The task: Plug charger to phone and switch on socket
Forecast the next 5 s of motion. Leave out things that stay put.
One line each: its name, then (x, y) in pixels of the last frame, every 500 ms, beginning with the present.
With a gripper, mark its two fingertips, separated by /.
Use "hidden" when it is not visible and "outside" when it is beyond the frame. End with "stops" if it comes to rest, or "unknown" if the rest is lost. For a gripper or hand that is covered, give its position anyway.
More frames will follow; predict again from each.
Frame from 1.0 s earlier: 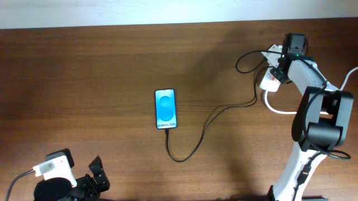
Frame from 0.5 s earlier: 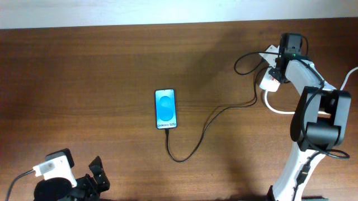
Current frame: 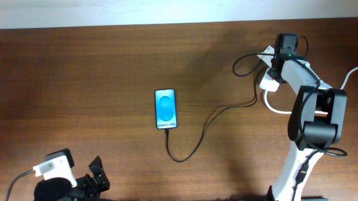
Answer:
white power strip: (280, 70) (273, 66) stops
robot's left gripper: (64, 171)/(99, 159) (64, 171)/(99, 159) (64, 171)/(99, 159) (64, 171)/(99, 159) (63, 171)/(99, 159) (63, 171)/(99, 159) (63, 171)/(99, 159) (63, 171)/(99, 159) (63, 171)/(99, 159) (52, 162)/(87, 147) (87, 127)/(119, 126)
robot's right gripper: (283, 69)/(283, 69) (279, 67)/(279, 67) (260, 67)/(260, 67) (291, 60)/(301, 59) (308, 144)/(357, 145) (284, 112)/(322, 114) (265, 119)/(294, 122) stops

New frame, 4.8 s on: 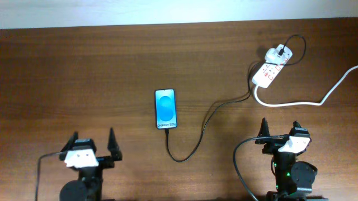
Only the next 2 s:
robot's left gripper: (77, 132)/(111, 128) (90, 127)/(121, 127) stops

